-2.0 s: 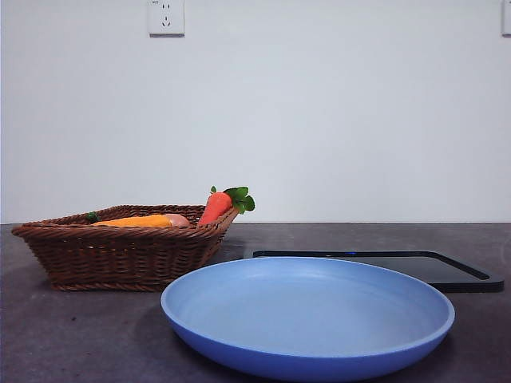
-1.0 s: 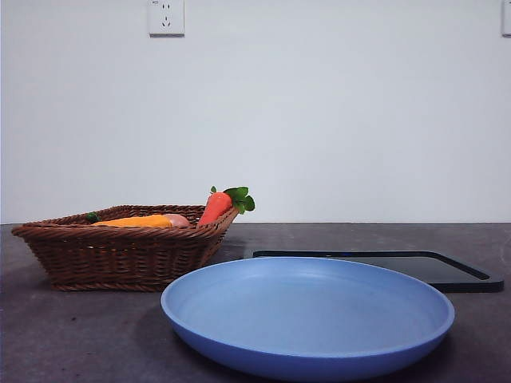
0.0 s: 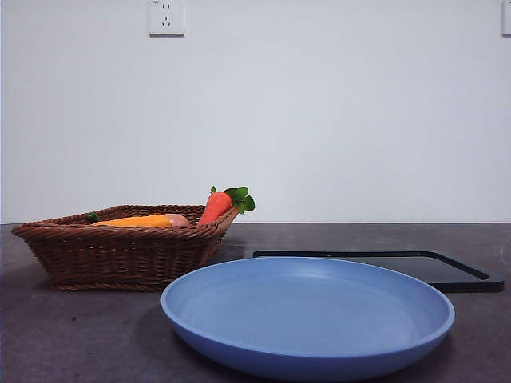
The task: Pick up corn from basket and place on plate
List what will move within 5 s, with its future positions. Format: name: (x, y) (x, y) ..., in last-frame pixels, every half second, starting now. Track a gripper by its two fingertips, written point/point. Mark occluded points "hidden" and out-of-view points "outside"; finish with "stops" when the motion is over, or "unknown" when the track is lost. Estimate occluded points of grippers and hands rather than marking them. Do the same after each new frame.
orange corn cob: (133, 228) (133, 228) (133, 228) (133, 228) (133, 228) (133, 228) (133, 228) (133, 228) (132, 229) (129, 185) (176, 63)
blue plate: (307, 318) (307, 318) (307, 318) (307, 318) (300, 317) (333, 190) (357, 86) (360, 84) (363, 86) (365, 107) (280, 172)
left gripper: outside outside outside outside outside (115, 149)/(158, 144) (134, 197)/(173, 197) (139, 226)/(178, 230) (134, 230)/(165, 236) (143, 188)/(182, 192) (218, 83)/(242, 53)
right gripper: outside outside (409, 214)/(452, 236) (386, 294)/(421, 299) (394, 298)/(406, 302) (419, 169)/(432, 176) (449, 73)/(463, 83) (453, 72)/(467, 81) (454, 73)/(468, 82) (458, 85)/(471, 95) (370, 168)/(381, 173)

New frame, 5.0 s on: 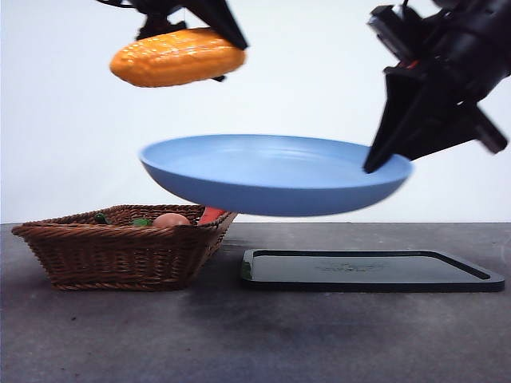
orange corn cob: (178, 57) (229, 137) (241, 140) (330, 201) (373, 188) (353, 231) (347, 242) (353, 242) (349, 242) stops
blue plate: (276, 175) (266, 168) (268, 168) (280, 225) (349, 200) (346, 244) (346, 254) stops
left gripper: (221, 79)/(244, 47) (266, 142)/(304, 141) (267, 144)/(308, 144) (263, 98)/(294, 69) (232, 34)/(259, 0) (228, 19)/(256, 0) (227, 17)/(255, 0) (226, 15)/(255, 0) (225, 10)/(254, 0) (233, 3)/(260, 0) outside
right gripper: (366, 172)/(377, 176) (359, 169)/(368, 176) (362, 168)/(371, 175) (380, 221)/(389, 226) (418, 198)/(425, 202) (412, 243)/(420, 247) (409, 223)/(433, 237) (427, 107)/(457, 120) (434, 21)/(465, 27) (426, 0)/(457, 3) (416, 0)/(446, 1)

